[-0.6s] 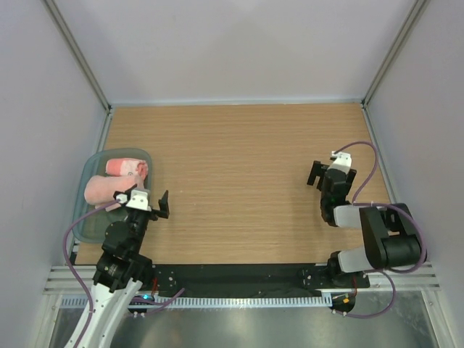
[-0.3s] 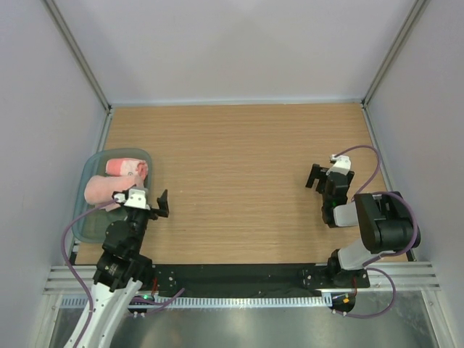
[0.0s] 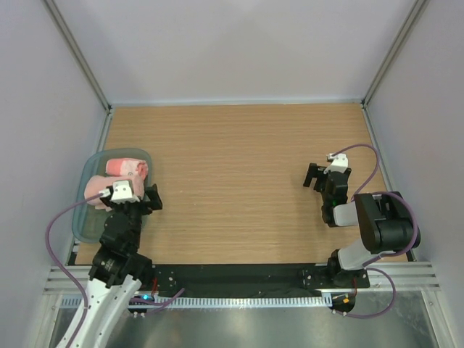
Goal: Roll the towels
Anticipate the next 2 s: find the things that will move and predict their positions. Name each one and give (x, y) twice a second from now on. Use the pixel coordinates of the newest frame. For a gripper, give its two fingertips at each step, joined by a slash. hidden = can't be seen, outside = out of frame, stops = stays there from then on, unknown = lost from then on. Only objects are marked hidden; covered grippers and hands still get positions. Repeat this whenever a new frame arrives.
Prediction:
robot's left gripper: (126, 187)/(155, 183) (115, 181)/(146, 175) (132, 186)/(159, 177) (127, 197)/(151, 191) (113, 200)/(144, 188)

